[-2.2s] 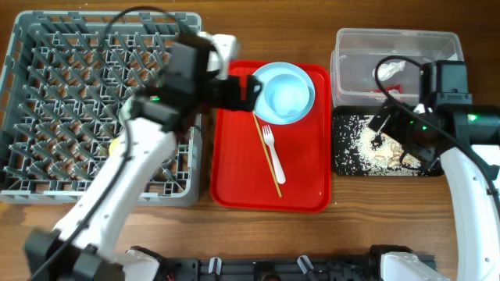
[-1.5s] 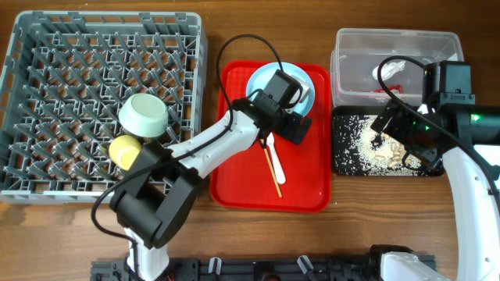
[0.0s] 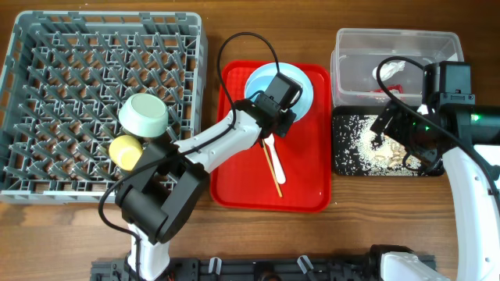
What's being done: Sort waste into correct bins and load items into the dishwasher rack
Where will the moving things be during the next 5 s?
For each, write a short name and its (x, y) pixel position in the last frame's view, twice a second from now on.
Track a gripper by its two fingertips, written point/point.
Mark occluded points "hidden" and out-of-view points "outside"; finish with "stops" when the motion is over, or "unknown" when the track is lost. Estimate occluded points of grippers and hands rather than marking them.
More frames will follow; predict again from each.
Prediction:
light blue bowl: (277, 94) (255, 91) (236, 72) (201, 52) (165, 58) (157, 68) (150, 73) stops
light blue plate: (279, 94) (262, 94) stops
robot's left gripper: (277, 112)/(283, 115) (275, 110)/(275, 110) (272, 95)/(272, 95) (211, 51)/(211, 51) (170, 55)/(170, 55) (146, 61)/(146, 60) (109, 80)/(105, 62) (105, 88)/(122, 63) (200, 103)/(237, 99) (233, 145)/(270, 136) (237, 163)/(269, 156)

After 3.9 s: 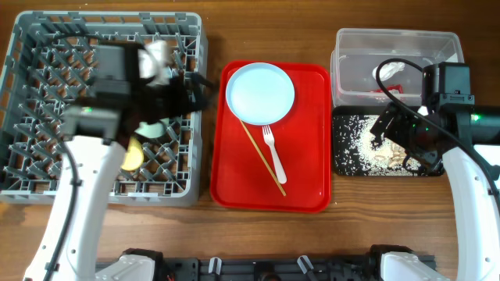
wooden chopstick: (262, 156) (262, 156) (262, 156) (258, 158) (254, 161) (243, 155) (202, 119) (188, 124) (179, 126) stops
robot's left gripper: (183, 98)/(219, 91) (230, 138)/(268, 130) (236, 163)/(270, 155) (238, 165)/(266, 159) (250, 163)/(252, 163) (248, 163)/(248, 163) (200, 108)/(200, 108) (170, 100)/(174, 100) (164, 103)/(189, 103) (232, 118)/(257, 116) (263, 145)/(285, 145)

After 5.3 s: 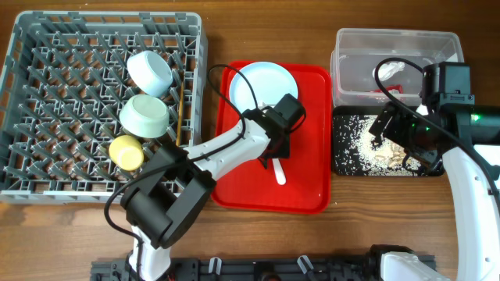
white plastic fork: (274, 155) (269, 157) (264, 159) (236, 157) (223, 155) (223, 155) (223, 155) (223, 155) (227, 155) stops
robot's left gripper: (261, 149)/(281, 150) (265, 151)/(270, 151) (265, 154)/(265, 154) (244, 126)/(244, 126) (215, 123)/(226, 122) (224, 149)/(238, 148) (222, 154)/(237, 153) (222, 152)/(237, 152) (225, 152)/(238, 151) (230, 151)/(232, 151) (231, 151)/(231, 151)

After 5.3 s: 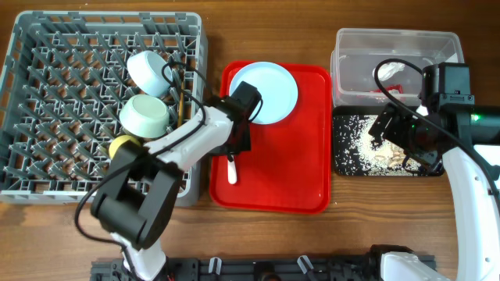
light blue plate: (263, 93) (263, 93) (263, 93) (263, 93) (263, 93) (263, 93) (260, 98) (255, 108) (253, 112) (257, 105) (255, 93)
white plastic fork: (230, 155) (203, 135) (175, 115) (177, 119) (188, 127) hidden (188, 127) stops
robot's left gripper: (231, 149)/(231, 149) (212, 121)/(213, 121) (172, 103)/(173, 103) (170, 110)/(184, 108) (176, 110)/(201, 107) (248, 87)/(279, 95) (262, 118)/(288, 130) (265, 130)/(274, 134) (282, 139)/(283, 139) (283, 137)/(283, 137) (282, 103)/(282, 103)

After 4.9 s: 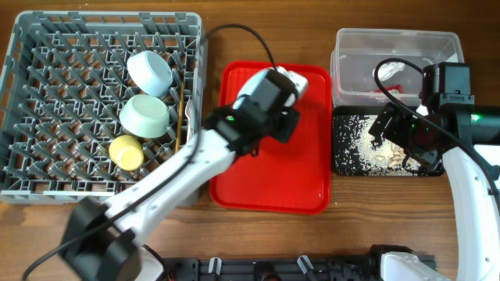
light blue plate: (261, 98) (214, 63) (187, 69) (189, 87) stops
robot's left gripper: (288, 110)/(288, 110) (221, 58)/(221, 58) (191, 58)/(191, 58) (172, 62)/(197, 54) (151, 100)/(183, 85) (134, 143)/(171, 125) (137, 147)/(178, 140) (132, 154)/(174, 148) stops
robot's right gripper: (376, 128)/(416, 151) (376, 129)/(416, 151) (376, 129)/(416, 151) (376, 129)/(416, 152) (353, 108)/(390, 121) (340, 110)/(377, 120) (361, 123)/(404, 130) (367, 133)/(410, 139) (362, 131)/(404, 138) (375, 138)/(420, 141) (368, 140)/(411, 135)

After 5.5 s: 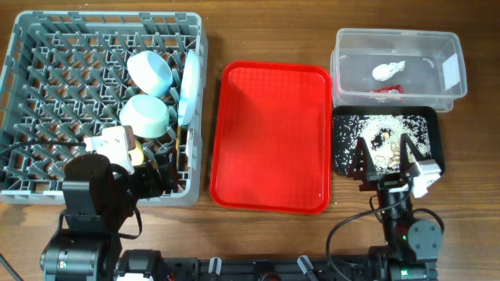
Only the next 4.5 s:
robot's left gripper: (132, 154)/(174, 149) (132, 154)/(174, 149) (132, 154)/(174, 149) (132, 154)/(174, 149) (138, 155)/(178, 153) (136, 141)/(176, 145) (140, 147)/(180, 151) stops
robot's right gripper: (360, 138)/(401, 135) (350, 145)/(391, 141) stops

